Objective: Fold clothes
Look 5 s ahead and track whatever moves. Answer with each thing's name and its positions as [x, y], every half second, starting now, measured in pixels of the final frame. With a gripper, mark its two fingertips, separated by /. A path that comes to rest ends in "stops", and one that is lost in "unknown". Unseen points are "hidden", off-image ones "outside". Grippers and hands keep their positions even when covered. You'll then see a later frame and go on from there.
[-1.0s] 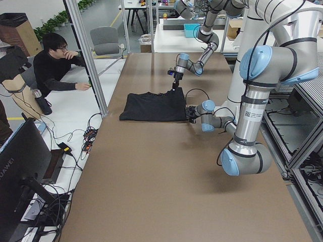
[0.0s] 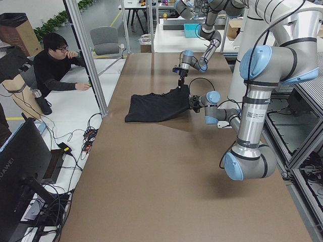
black garment: [159, 106] [166, 105] [169, 105] [165, 105] [163, 106] [161, 106] stops
left gripper: [179, 87]/[181, 88] [190, 88]/[191, 88] [192, 89]/[193, 89] [180, 89]/[182, 89] [173, 88]/[175, 88] [166, 87]/[168, 87] [162, 86]/[163, 86] [164, 87]/[166, 87] [167, 87]/[169, 88] [166, 91]/[168, 91] [164, 95]/[166, 96]
right gripper: [190, 108]/[190, 107] [194, 105]/[194, 104] [193, 103]/[193, 101] [182, 101]/[182, 100] [172, 101]/[172, 100] [161, 101]/[162, 100] [153, 102]/[154, 101] [149, 105]/[151, 104] [146, 108]/[148, 107] [143, 114]/[145, 114] [140, 121]/[143, 122]

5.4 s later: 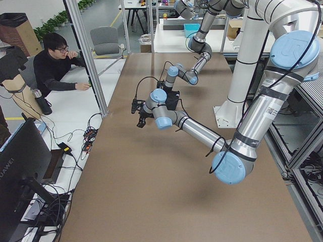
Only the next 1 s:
black garment: [160, 104] [155, 103] [153, 102]
left gripper: [163, 99]/[165, 99] [147, 94]/[149, 94] [137, 89]/[139, 89]

